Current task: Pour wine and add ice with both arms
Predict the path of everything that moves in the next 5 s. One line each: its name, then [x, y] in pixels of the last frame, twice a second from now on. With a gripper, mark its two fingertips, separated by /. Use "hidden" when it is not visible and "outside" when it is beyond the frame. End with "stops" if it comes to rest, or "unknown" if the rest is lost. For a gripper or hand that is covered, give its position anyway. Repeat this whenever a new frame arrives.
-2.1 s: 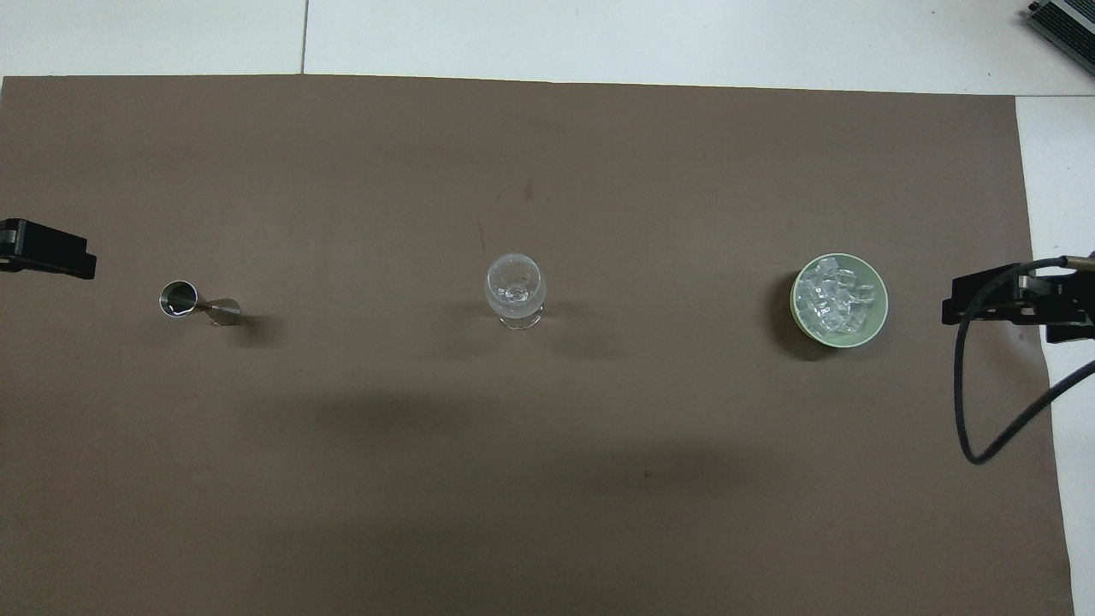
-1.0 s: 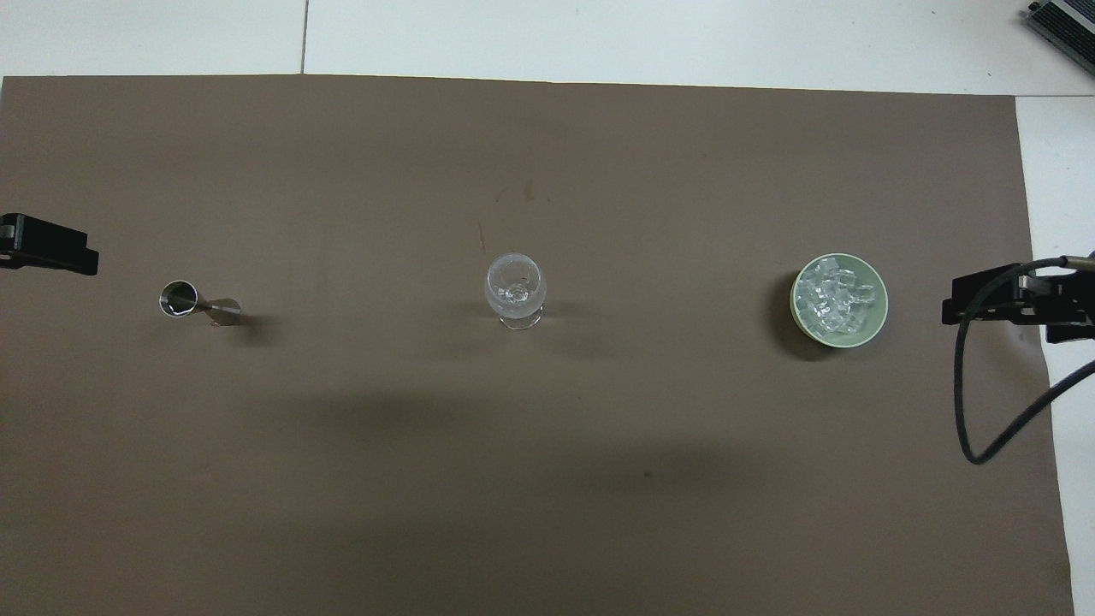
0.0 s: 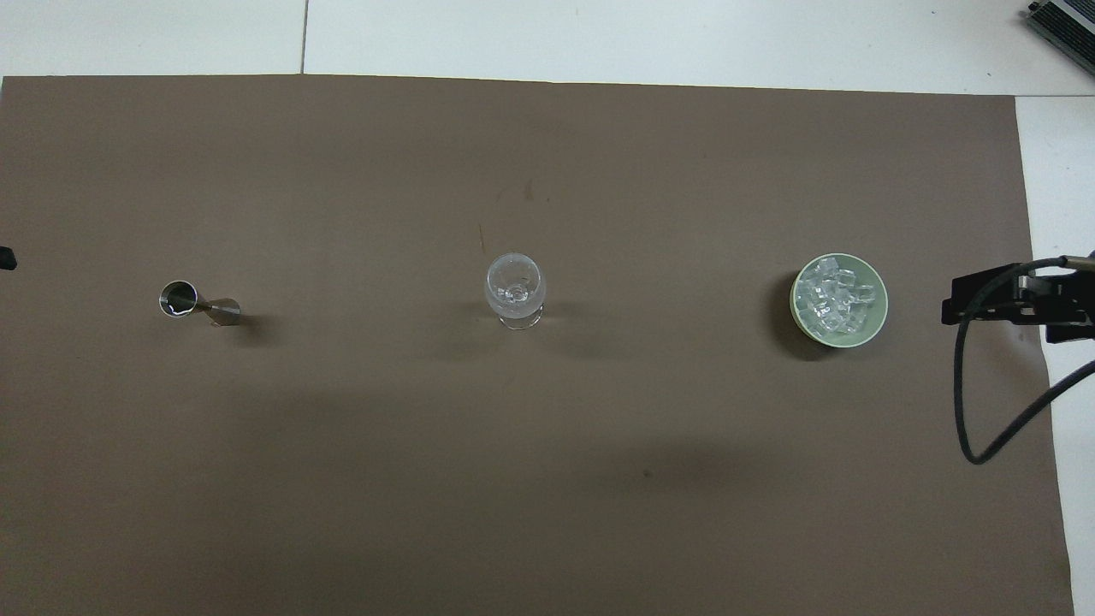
robot's left gripper: [5, 261]/outside outside outside [18, 279]/[18, 368] [46, 283]/[45, 364] [80, 284]/[79, 359] [109, 285]/[107, 355] [130, 281]/[127, 347] [155, 274]/[152, 339] [181, 273]/[177, 335] [190, 275]/[187, 336]

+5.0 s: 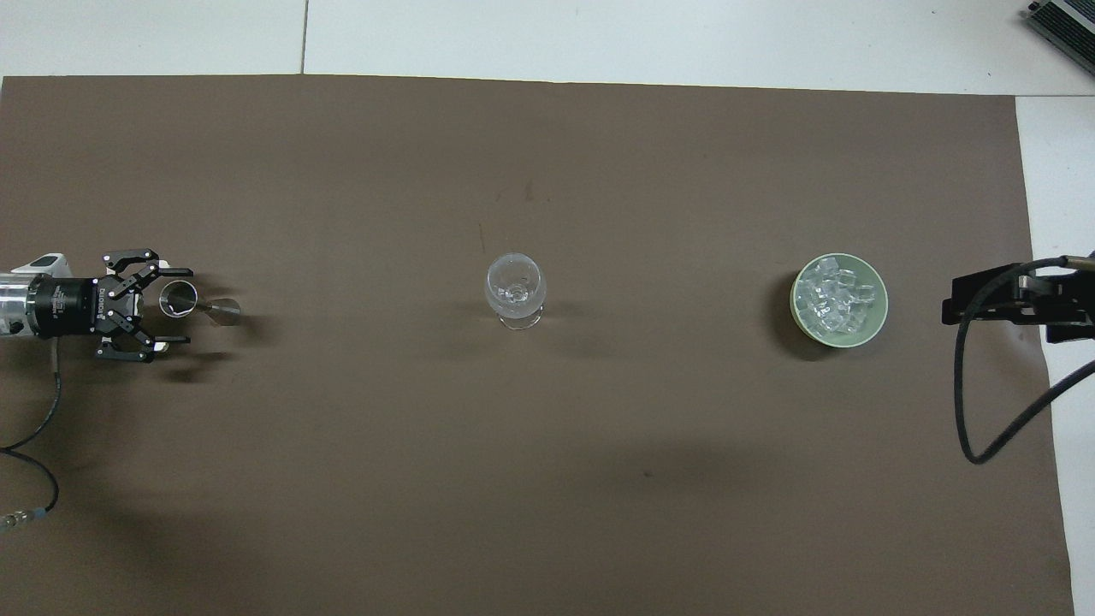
robot's left gripper: [190, 275]/[187, 336] [204, 271]/[201, 331] [207, 271]/[205, 331] [204, 272]/[203, 331] [204, 273]/[202, 334] [207, 277]/[205, 338] [211, 282]/[209, 334] [212, 287]/[210, 333] stops

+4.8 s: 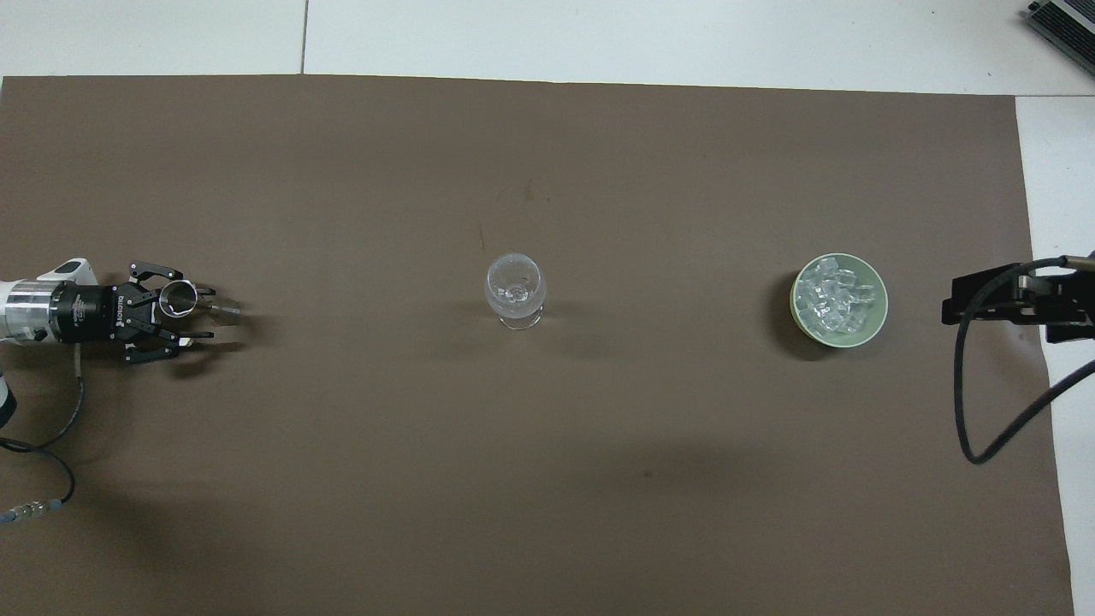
metal jigger: [200, 305] [200, 305] [200, 311] [200, 311] [200, 311] [201, 307] [203, 302] [211, 287] [226, 266] [233, 248] [255, 239]
robot's left gripper: [212, 293]/[211, 332] [214, 296]/[212, 329] [215, 303]/[214, 322] [214, 305]/[214, 319] [214, 304]/[213, 318] [214, 300]/[213, 314] [214, 296]/[214, 310] [223, 280]/[222, 295] [238, 261]/[239, 275] [246, 242]/[247, 256] [268, 235]/[270, 249]

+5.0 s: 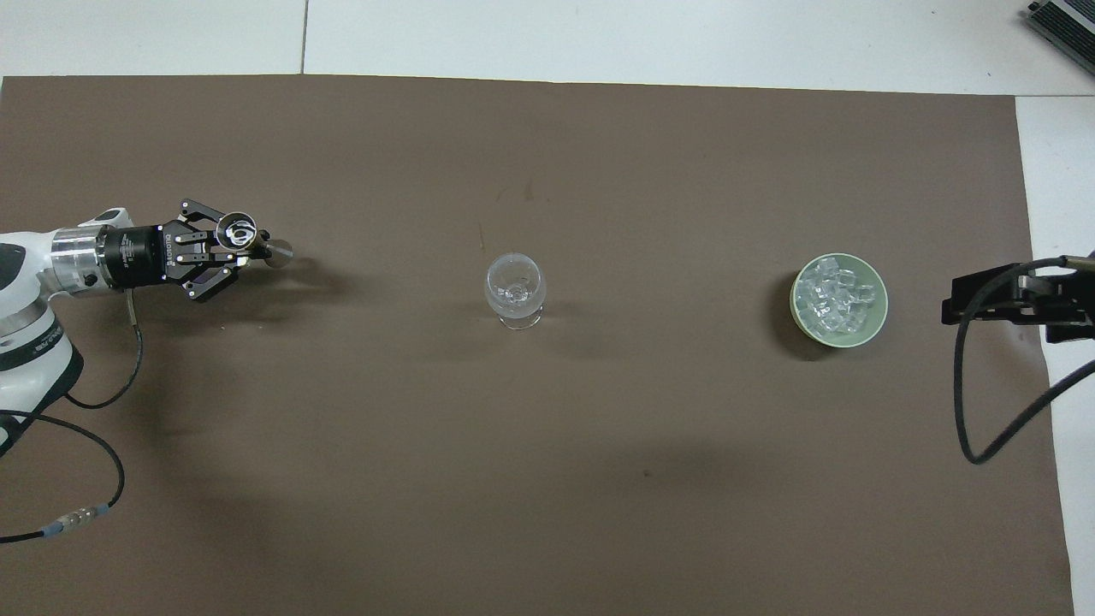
metal jigger: [253, 240] [280, 231] [318, 224] [344, 222] [357, 226] [365, 229] [379, 229] [402, 229] [413, 229] [426, 229] [443, 235]
robot's left gripper: [267, 235]/[269, 250] [294, 226]/[296, 240] [329, 217]/[332, 232] [352, 216]/[357, 231] [365, 220]/[370, 235] [373, 223]/[379, 238] [382, 222]/[389, 237] [409, 224]/[416, 238] [415, 224]/[423, 238] [428, 224]/[436, 238] [443, 230]/[451, 244]

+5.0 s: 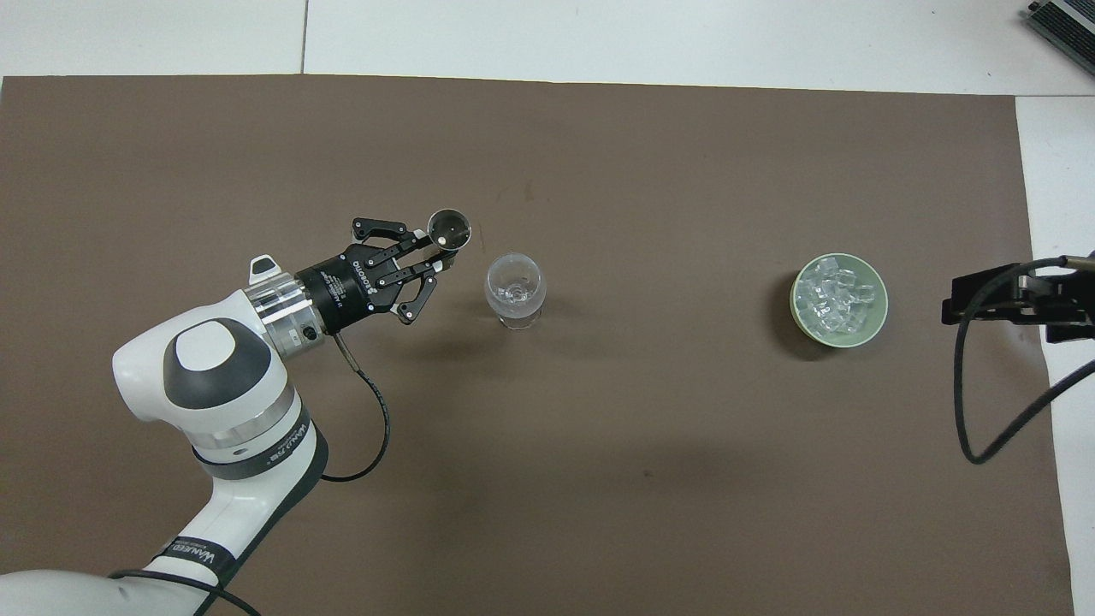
metal jigger: [445, 236] [452, 240] [452, 241] [457, 244] [459, 246] [461, 248] [464, 250] stops

